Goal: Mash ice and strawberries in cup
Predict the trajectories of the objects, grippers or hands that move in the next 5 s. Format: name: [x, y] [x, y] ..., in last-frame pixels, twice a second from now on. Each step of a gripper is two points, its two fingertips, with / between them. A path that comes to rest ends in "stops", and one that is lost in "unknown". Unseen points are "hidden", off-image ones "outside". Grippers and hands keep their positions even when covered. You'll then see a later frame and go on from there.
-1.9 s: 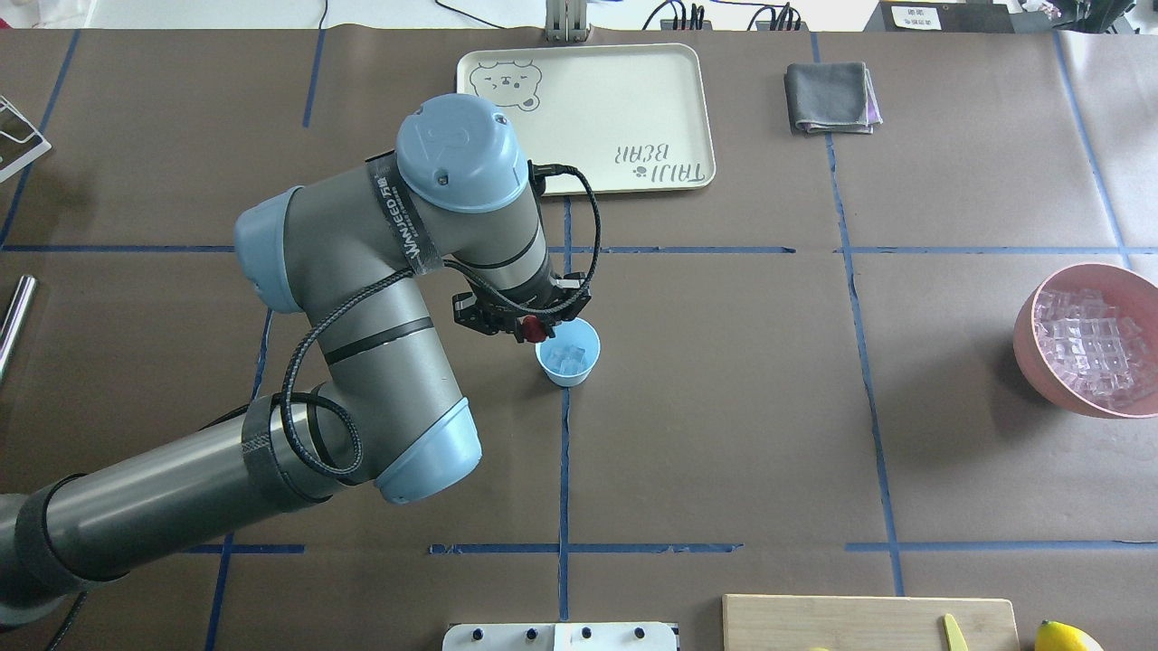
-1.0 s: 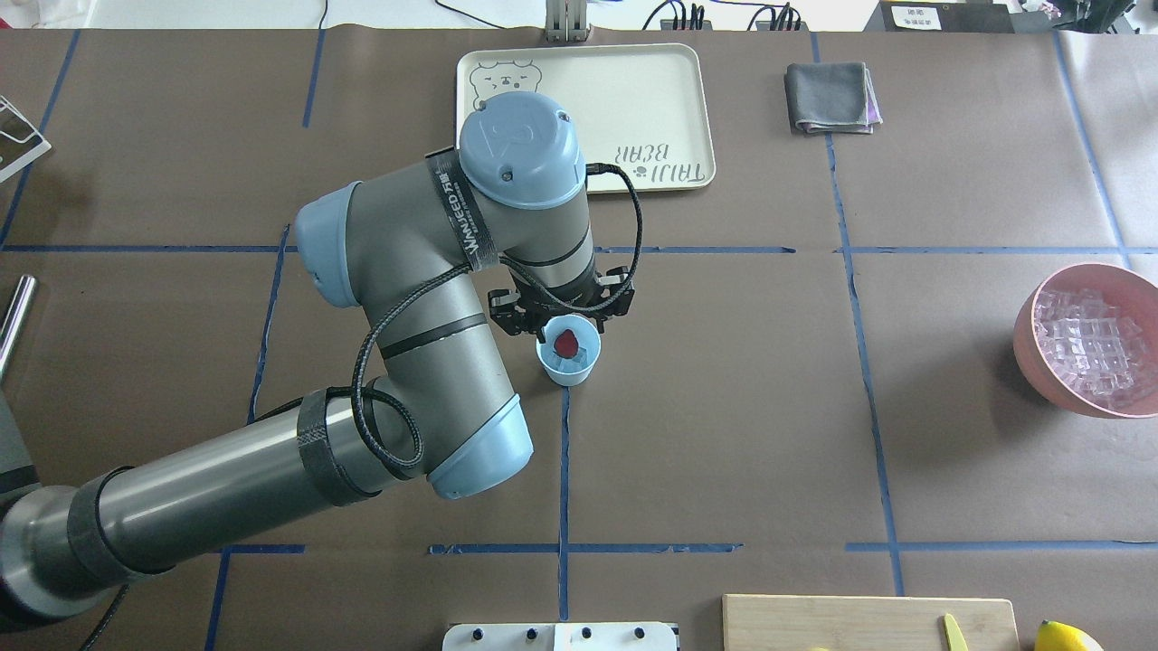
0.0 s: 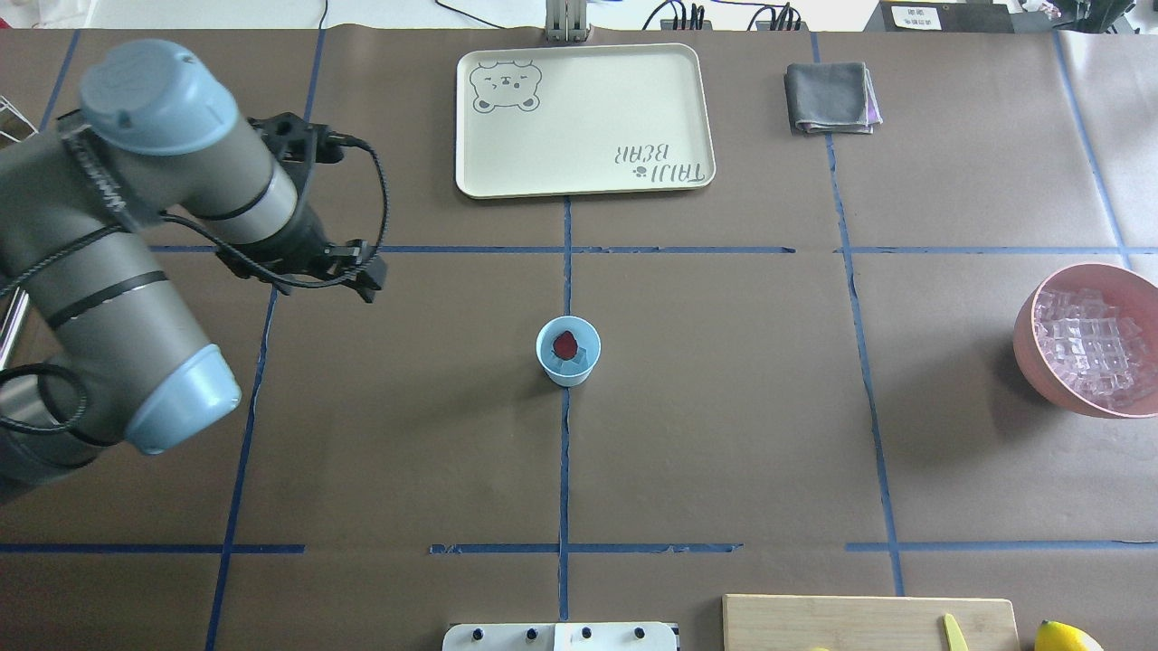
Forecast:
steel muddler with black tip: [5, 351] [5, 351] [5, 351] [5, 351] [5, 351] [5, 351] [5, 351] [5, 351] [5, 351] [17, 331] [33, 303]
robot's left gripper: [289, 288]/[364, 295] [21, 244]/[102, 260] outside outside outside/[15, 300] outside/[41, 301] outside/[48, 299] [14, 303]/[47, 306] [16, 307]/[39, 309] [16, 305]/[35, 306] [31, 287]/[49, 291]

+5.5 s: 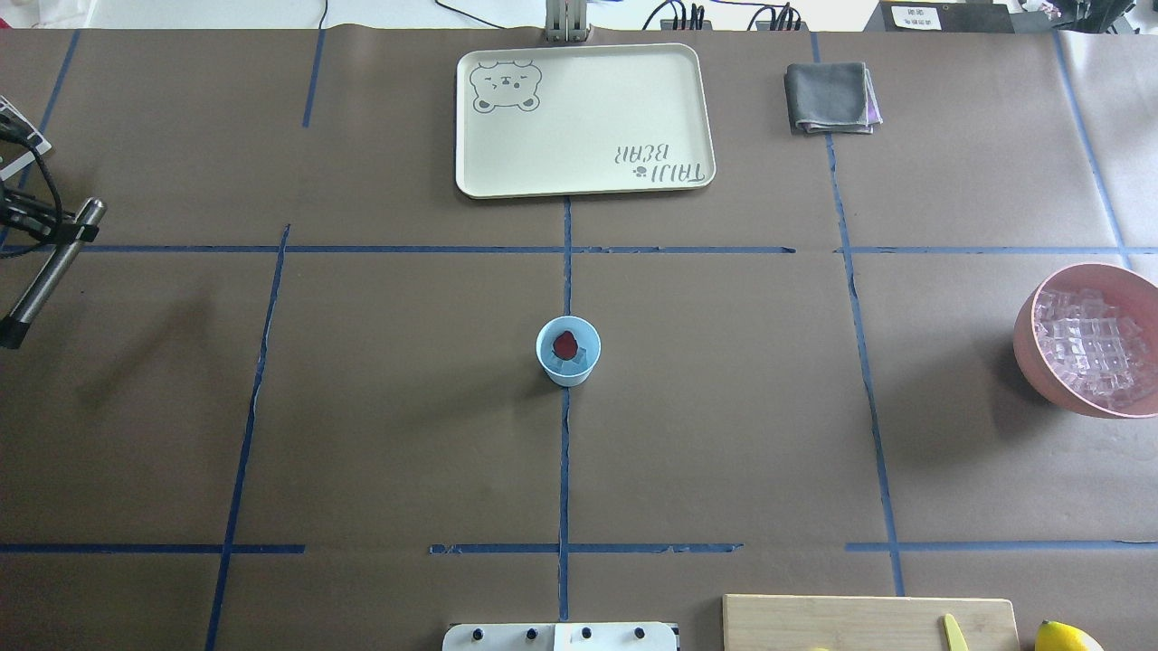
steel muddler with black tip: [51, 273] [153, 188] [294, 186] [415, 212] [464, 238] [511, 265] [550, 291] [561, 317] [573, 321] stops
robot's left gripper: [92, 211]/[107, 222] [180, 124]/[192, 138] [320, 140]/[330, 158] [437, 168]/[446, 191] [535, 213]/[548, 238] [548, 237]/[561, 263] [555, 262]/[568, 287] [562, 289]/[576, 313] [576, 287]/[590, 310] stops

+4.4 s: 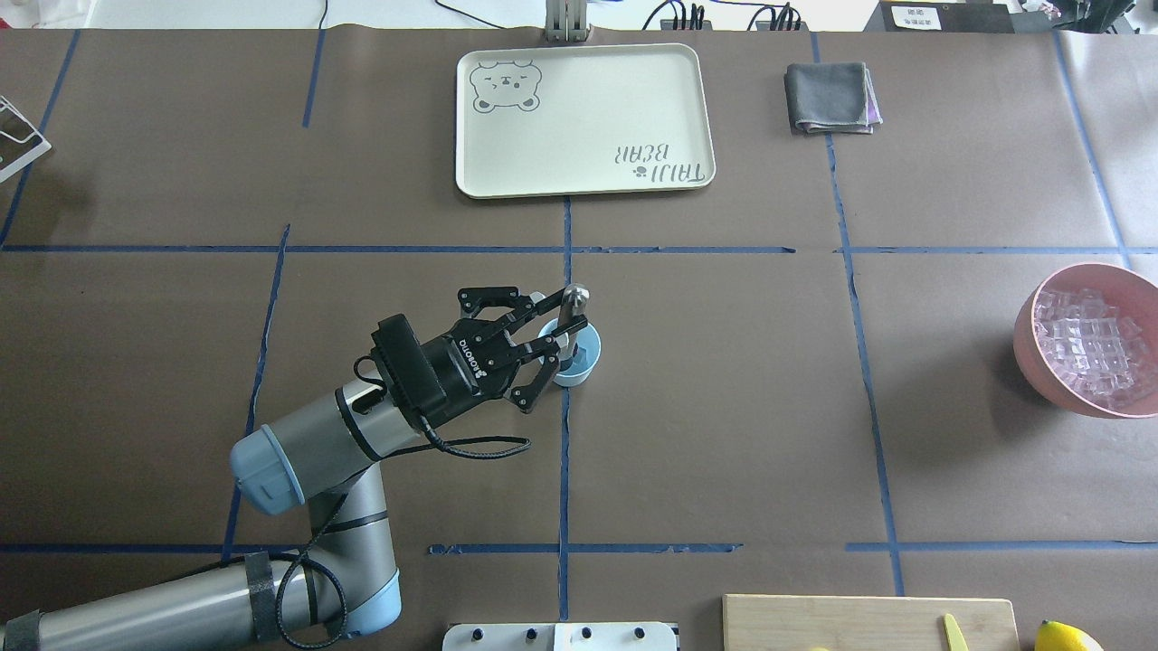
steel muddler with black tip: [572, 325] [575, 322] [582, 303] [549, 286] [516, 270] [452, 258] [317, 258] [181, 257] [51, 266] hidden hidden
robot's left gripper: [574, 295]/[588, 317] [579, 294]/[592, 316] [595, 261]/[611, 285] [600, 235]/[616, 260] [544, 232]/[560, 254] [475, 225]/[489, 244] [390, 227]/[403, 245] [231, 208]/[247, 223] [67, 213]/[88, 222] outside/[8, 240] outside

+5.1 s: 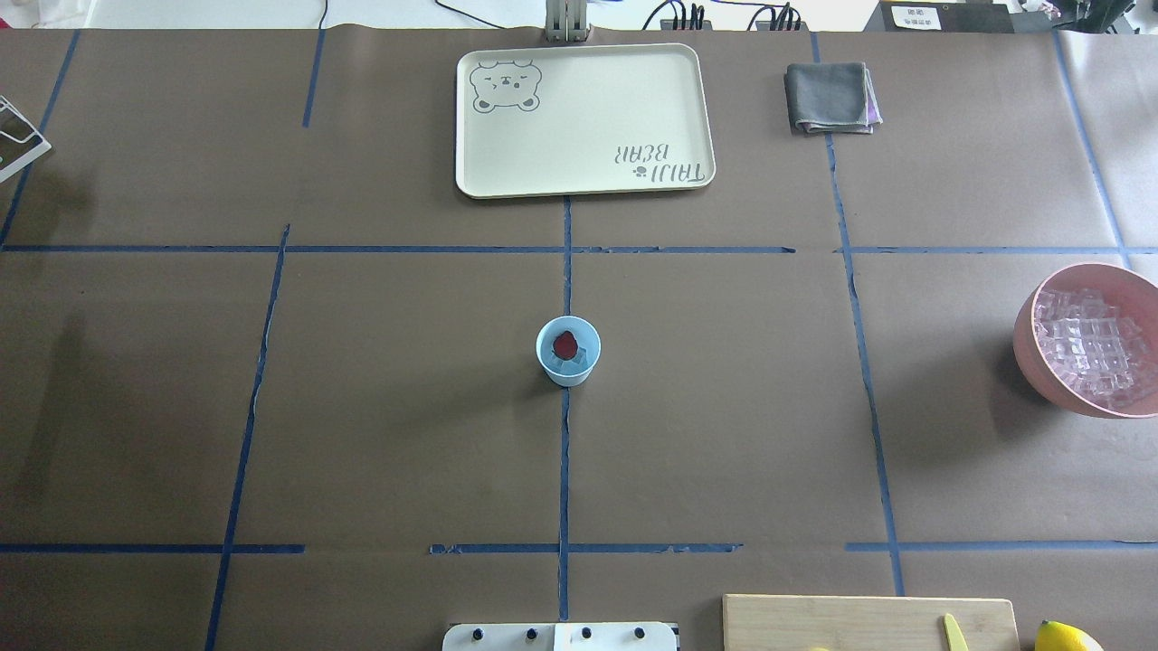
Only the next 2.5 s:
robot's left gripper: outside outside/[12, 298] outside/[28, 313] outside/[41, 309] outside outside

